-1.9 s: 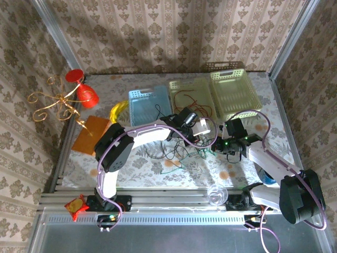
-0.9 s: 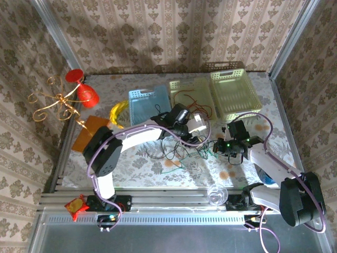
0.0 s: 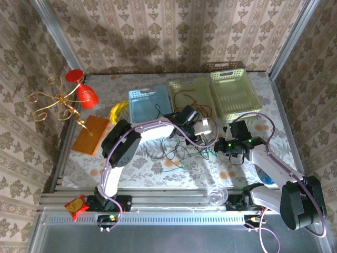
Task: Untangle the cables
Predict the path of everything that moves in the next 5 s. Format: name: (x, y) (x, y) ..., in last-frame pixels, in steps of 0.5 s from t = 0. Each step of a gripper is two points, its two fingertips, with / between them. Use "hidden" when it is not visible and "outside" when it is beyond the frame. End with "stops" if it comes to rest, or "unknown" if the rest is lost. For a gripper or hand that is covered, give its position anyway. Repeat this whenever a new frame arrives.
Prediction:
black cable: (202, 147) (199, 142) (187, 106) (154, 90) (155, 101) stops
black cable: (196, 139) (196, 139) (196, 139) (196, 139) (196, 139) (196, 139) (198, 140) (199, 140) (181, 118) (166, 101) (160, 107)
green cable: (209, 150) (212, 151) (214, 150) (214, 150) (215, 149) stops
robot's left gripper: (201, 138)/(202, 142) (200, 130)/(200, 130) (181, 95)/(181, 95) (145, 83)/(145, 83) (146, 92)/(162, 97) (190, 123)/(197, 136) (194, 129)/(200, 142) (197, 137)/(197, 137) (201, 106)/(201, 106) (159, 86)/(159, 86) (147, 94)/(154, 95)
robot's right gripper: (215, 149)/(216, 149) (217, 150)/(217, 150) (219, 152)/(220, 152) (220, 151)/(220, 152) stops

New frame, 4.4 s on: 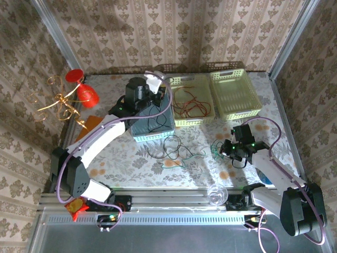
black cable: (167, 100) (161, 106) (156, 111) (150, 117) stops
long black cable: (170, 150) (170, 150) (170, 150) (170, 150) (170, 150) (171, 150) (171, 150) (171, 150) (170, 126) (166, 100) (151, 92)
robot's left gripper: (164, 86)/(164, 86) (151, 94)/(152, 94) (164, 108)/(177, 119) (174, 148)/(182, 163) (178, 149)/(181, 155) (180, 150)/(180, 151) (175, 149)/(180, 159) (178, 156)/(178, 156) (188, 122)/(188, 122) (153, 78)/(153, 78) (125, 70)/(125, 71)

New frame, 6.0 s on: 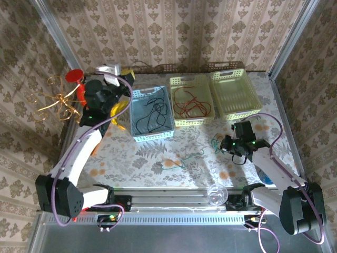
long black cable: (150, 91) (154, 112) (155, 115) stops
green cable: (217, 144) (216, 143) (211, 141) (208, 141) (207, 141) (207, 141) (207, 135) (205, 125) (204, 131) (204, 135) (204, 135)
robot's left gripper: (131, 71)/(132, 71) (138, 99)/(155, 102) (178, 110)/(189, 120) (192, 127)/(200, 138) (199, 127)/(204, 135) (204, 135)/(204, 136) (192, 128)/(192, 128) (185, 125)/(185, 125) (184, 126)/(184, 126) (187, 129)/(187, 129) (188, 129)/(188, 130)
robot's right gripper: (222, 145)/(223, 145) (222, 145)/(222, 145) (213, 140)/(213, 140) (212, 140)/(213, 140) (211, 141)/(211, 141) (212, 140)/(213, 140) (221, 141)/(222, 142) (223, 142)/(229, 145) (218, 140)/(225, 143) (210, 137)/(217, 140) (210, 135)/(217, 138)

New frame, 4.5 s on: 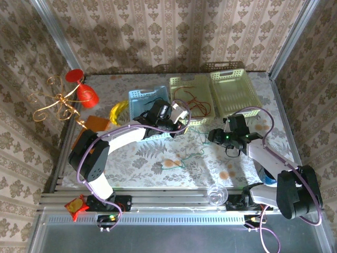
green cable: (204, 135) (204, 135) (204, 135) (205, 135) (214, 130) (214, 129) (208, 129) (206, 128) (204, 127) (203, 125) (191, 114)
robot's left gripper: (187, 129)/(187, 129) (188, 130)/(188, 130) (188, 129)/(188, 129) (188, 128)/(188, 128) (158, 102)/(158, 102) (170, 106)/(177, 111) (190, 115)/(194, 120) (179, 102)/(179, 102) (145, 92)/(146, 92) (133, 87)/(133, 87) (143, 84)/(143, 84)
robot's right gripper: (210, 137)/(217, 140) (210, 135)/(217, 138) (208, 141)/(216, 144) (213, 144)/(214, 144) (232, 144)/(233, 144) (223, 138)/(224, 139) (212, 138)/(213, 138) (210, 135)/(211, 135) (214, 141)/(214, 141) (242, 146)/(242, 146) (236, 130)/(236, 130)

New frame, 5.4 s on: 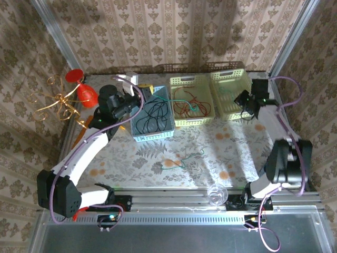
green cable: (182, 104) (185, 107) (206, 100) (226, 96) (223, 104) (220, 106) (221, 106) (222, 103) (227, 100) (230, 99) (231, 99)
robot's left gripper: (152, 86)/(152, 86) (159, 90)/(159, 90) (178, 80)/(178, 80) (214, 67)/(214, 67) (214, 85)/(227, 87) (171, 79)/(186, 80) (156, 108)/(172, 108) (154, 106)/(171, 105) (155, 106)/(171, 106) (154, 107)/(170, 106) (140, 101)/(157, 98)
robot's right gripper: (240, 101)/(240, 101) (237, 103)/(242, 108) (238, 105)/(244, 110) (243, 115)/(250, 120) (241, 117)/(248, 121) (223, 122)/(231, 125) (212, 108)/(219, 112) (214, 109)/(214, 109) (226, 97)/(226, 97) (225, 102)/(226, 102) (227, 91)/(235, 97)

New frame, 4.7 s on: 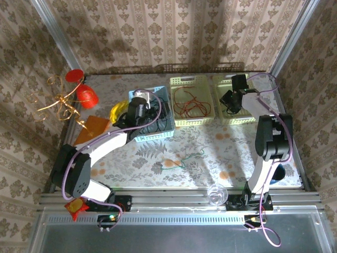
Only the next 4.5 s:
green cable: (183, 161) (183, 161) (183, 161) (183, 161) (182, 162) (207, 136) (221, 105) (228, 103) (231, 105) (232, 105)
robot's left gripper: (150, 106)/(166, 105) (134, 100)/(151, 97) (131, 104)/(149, 100) (133, 105)/(150, 101) (136, 106)/(153, 103) (138, 108)/(155, 105) (140, 108)/(157, 104) (140, 110)/(157, 107) (134, 110)/(152, 106) (94, 114)/(114, 108)
robot's right gripper: (224, 102)/(229, 107) (206, 107)/(215, 110) (197, 151)/(206, 150) (199, 152)/(205, 151) (203, 154)/(204, 154) (208, 127)/(208, 127) (246, 98)/(247, 99) (254, 97)/(254, 97) (243, 104)/(250, 111) (230, 119)/(250, 122)

